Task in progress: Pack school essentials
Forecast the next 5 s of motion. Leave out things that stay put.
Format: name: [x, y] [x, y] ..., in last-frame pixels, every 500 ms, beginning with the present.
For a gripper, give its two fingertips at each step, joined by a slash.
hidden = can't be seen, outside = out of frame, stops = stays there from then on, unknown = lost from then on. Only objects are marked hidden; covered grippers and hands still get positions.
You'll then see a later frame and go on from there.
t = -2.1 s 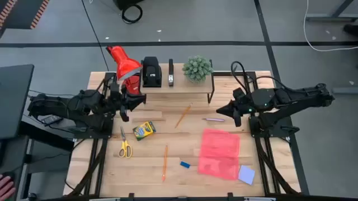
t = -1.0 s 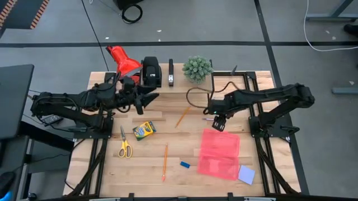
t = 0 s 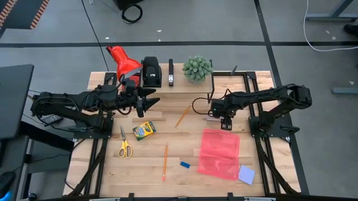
purple pen: [213, 119] [213, 119] [213, 119] [213, 119] [213, 119] [213, 127] [213, 137] [217, 154] [219, 161] [220, 161] [222, 158]
robot's left gripper: [157, 90]/[160, 99] [156, 89]/[160, 97] [156, 89]/[160, 97] [156, 90]/[160, 98] [156, 91]/[160, 98] [156, 91]/[160, 98] [156, 88]/[160, 96] [158, 92]/[161, 102] [167, 113]/[168, 124] [177, 133]/[177, 145] [187, 146]/[185, 160]
robot's right gripper: [224, 122]/[225, 115] [216, 120]/[217, 114] [218, 121]/[220, 115] [219, 124]/[220, 119] [219, 123]/[219, 122] [216, 123]/[216, 121] [215, 135]/[215, 134] [224, 158]/[224, 157] [226, 165]/[227, 163] [226, 168]/[228, 164] [224, 173]/[226, 167]

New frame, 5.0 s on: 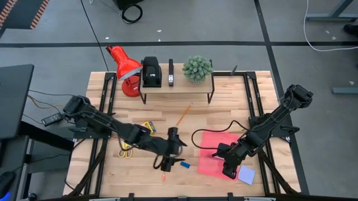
blue eraser: [185, 165] [185, 165] [185, 165] [185, 165] hidden hidden hidden hidden [214, 163] stops
robot's left gripper: [187, 146]/[185, 160] [187, 154]/[184, 165] [186, 158]/[182, 169] [187, 158]/[183, 169] [186, 162]/[184, 167] [186, 163]/[186, 166] [192, 161]/[191, 164] [202, 155]/[201, 158] [216, 162]/[215, 166] [217, 159]/[216, 166] [197, 146]/[199, 154]
robot's right gripper: [224, 173]/[226, 167] [233, 178]/[235, 172] [235, 174]/[237, 169] [236, 174]/[238, 169] [236, 174]/[238, 169] [236, 174]/[238, 169] [238, 175]/[241, 170] [238, 175]/[241, 170] [244, 181]/[246, 176] [245, 183]/[247, 179] [238, 172]/[240, 168]

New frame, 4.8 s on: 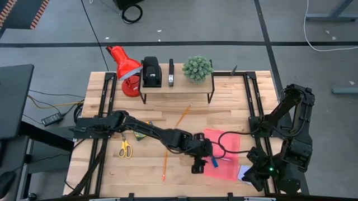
orange pencil: [165, 162] [165, 162] [165, 162] [165, 162] [165, 162] [165, 162] [165, 162] [165, 162] [165, 162] [165, 162] [174, 161]
robot's left gripper: [207, 151]/[207, 161] [182, 148]/[184, 154] [172, 137]/[176, 144] [162, 141]/[168, 145] [159, 164]/[164, 166] [164, 173]/[170, 174] [161, 170]/[167, 172] [161, 170]/[165, 171] [162, 169]/[163, 169] [162, 168]/[163, 168] [169, 167]/[169, 167]
robot's right gripper: [242, 179]/[244, 175] [236, 171]/[239, 167] [236, 167]/[239, 163] [238, 154]/[241, 149] [238, 135]/[240, 127] [241, 132]/[242, 124] [241, 132]/[242, 123] stops

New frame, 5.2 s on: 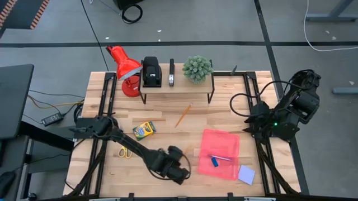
orange pencil: [180, 160] [196, 154] [213, 148] [216, 153] [216, 158] [217, 161] stops
robot's left gripper: [177, 163]/[178, 164] [204, 153]/[204, 154] [211, 147]/[211, 148] [209, 158]/[209, 159] [209, 161]/[209, 163] [209, 163]/[209, 165] [204, 161]/[205, 164] [190, 133]/[192, 136] [186, 111]/[192, 117] [183, 112]/[189, 116] [179, 115]/[184, 119]
robot's right gripper: [244, 131]/[245, 123] [254, 136]/[255, 129] [257, 138]/[258, 132] [257, 138]/[258, 132] [257, 138]/[258, 132] [257, 138]/[258, 132] [257, 138]/[258, 132] [251, 136]/[253, 129] stops

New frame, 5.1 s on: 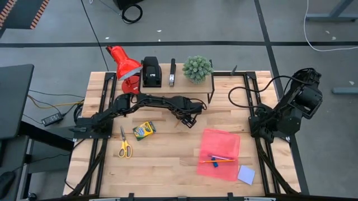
robot's left gripper: [180, 116]/[184, 120] [183, 120]/[183, 120] [185, 127]/[185, 127] [193, 139]/[193, 139] [178, 120]/[180, 124] [169, 118]/[175, 124] [171, 122]/[174, 125] [173, 124]/[173, 124] [183, 124]/[183, 125] [192, 130]/[192, 131] [188, 119]/[190, 125]

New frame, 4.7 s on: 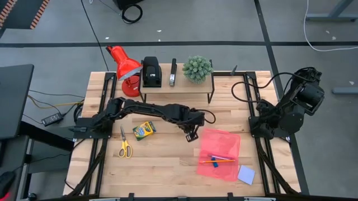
robot's left gripper: [190, 125]/[191, 127] [184, 122]/[186, 129] [183, 123]/[186, 128] [184, 122]/[186, 128] [182, 120]/[184, 125] [182, 124]/[183, 127] [182, 134]/[182, 135] [184, 134]/[185, 134] [173, 129]/[173, 129] stops
robot's right gripper: [250, 132]/[252, 127] [240, 137]/[242, 129] [239, 139]/[241, 131] [240, 138]/[242, 130] [238, 135]/[240, 128] [238, 136]/[240, 128] [238, 136]/[240, 128] [238, 136]/[240, 127] [236, 133]/[238, 124] [235, 125]/[235, 123] [220, 117]/[220, 116]

